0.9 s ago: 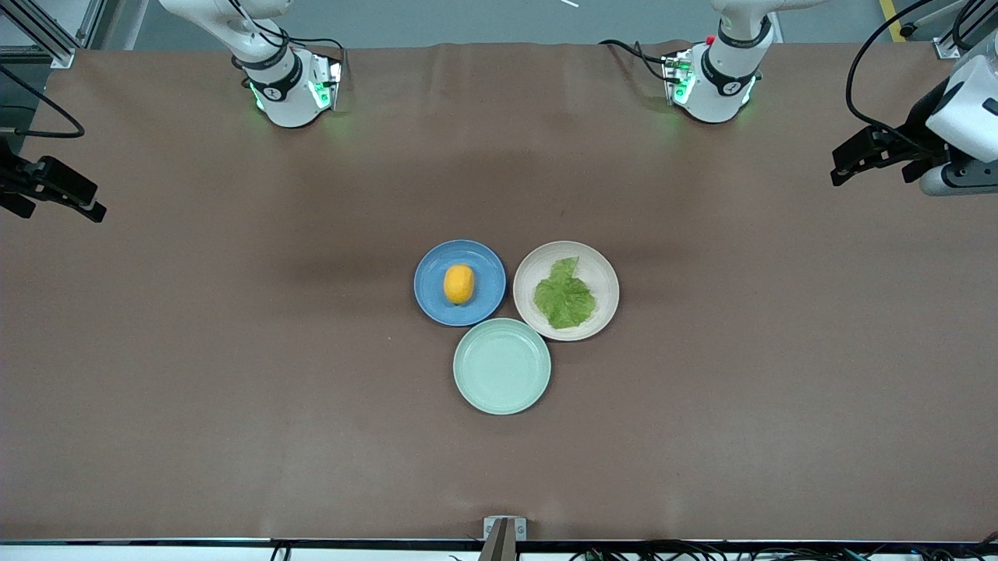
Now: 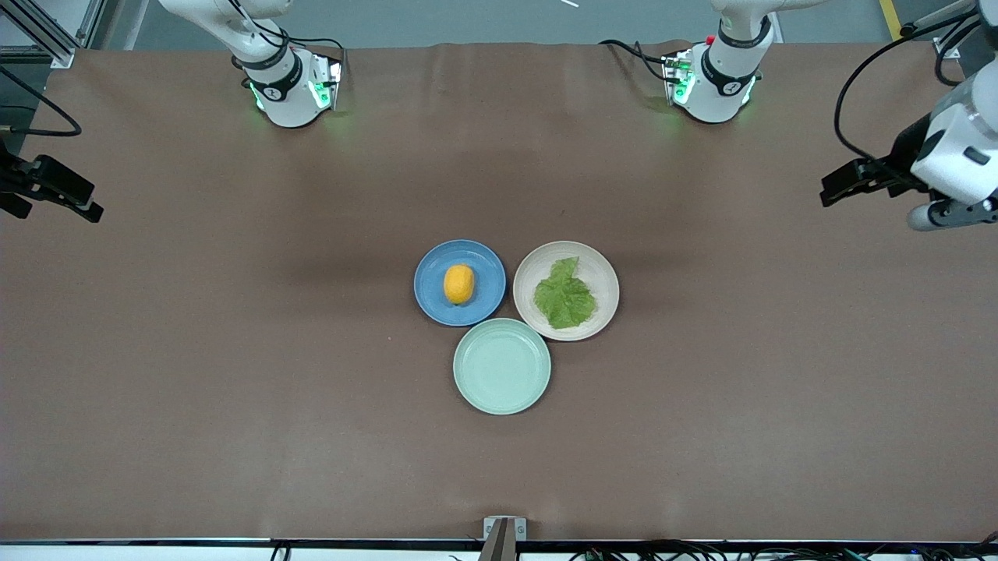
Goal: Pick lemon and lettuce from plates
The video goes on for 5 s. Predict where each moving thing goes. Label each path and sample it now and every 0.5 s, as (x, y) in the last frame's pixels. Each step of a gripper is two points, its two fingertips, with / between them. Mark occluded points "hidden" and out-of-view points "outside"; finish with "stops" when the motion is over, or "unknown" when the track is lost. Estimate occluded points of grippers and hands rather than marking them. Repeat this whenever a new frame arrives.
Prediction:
yellow lemon: (458, 284) (458, 284) (458, 284) (458, 284) (458, 284) (458, 284) (397, 279) (313, 274) (229, 268) (214, 292) (203, 317)
green lettuce leaf: (564, 296) (564, 296) (564, 296) (564, 296) (564, 296) (564, 296) (610, 304) (672, 314) (734, 324) (747, 330) (758, 335)
robot's left gripper: (825, 201)/(885, 192) (733, 253)/(781, 230) (631, 293)/(659, 258) (585, 306)/(596, 268) (570, 301)/(569, 267) (574, 298)/(572, 275) (581, 297)/(581, 295) (629, 311)/(630, 309) (747, 324)/(748, 322) (770, 330)/(776, 319) (777, 355)/(801, 322)
robot's right gripper: (33, 213)/(97, 217) (125, 238)/(188, 232) (315, 243)/(372, 236) (424, 292)/(468, 290) (440, 284)/(481, 287) (436, 279)/(476, 283) (445, 282)/(471, 284) (412, 267)/(442, 271) (222, 262)/(254, 262) (154, 297)/(182, 295) (193, 315)/(219, 314)

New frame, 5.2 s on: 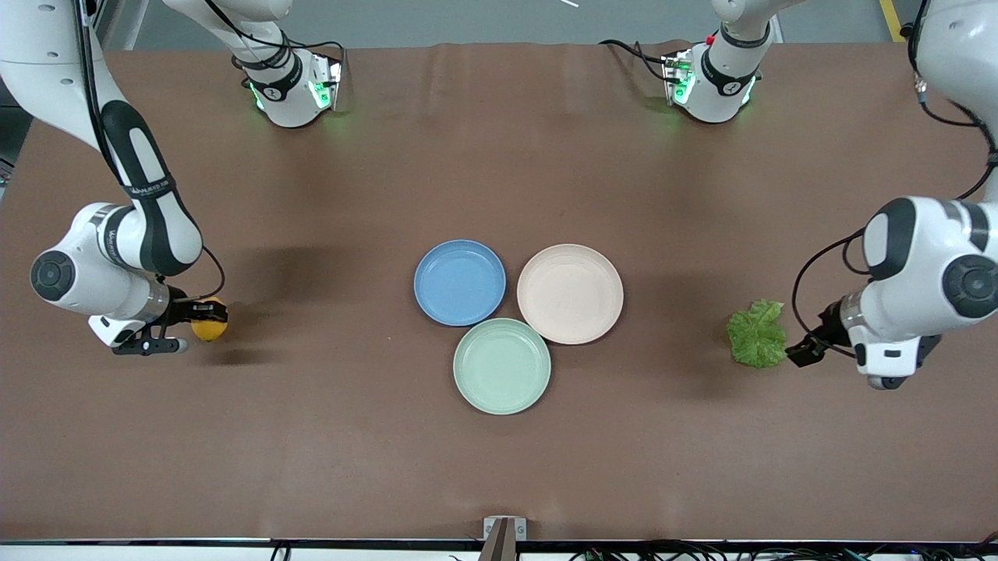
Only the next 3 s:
robot's left gripper: (794, 352)/(824, 320) (838, 321)/(885, 295) (866, 290)/(922, 267) (886, 243)/(951, 224) (895, 189)/(960, 177) (877, 175)/(943, 167) (860, 178)/(925, 171)
robot's right gripper: (199, 318)/(224, 317) (200, 322)/(229, 321) (165, 308)/(207, 306) (131, 248)/(180, 248) (105, 240)/(160, 240) (57, 242)/(120, 242) (22, 239)/(90, 240)

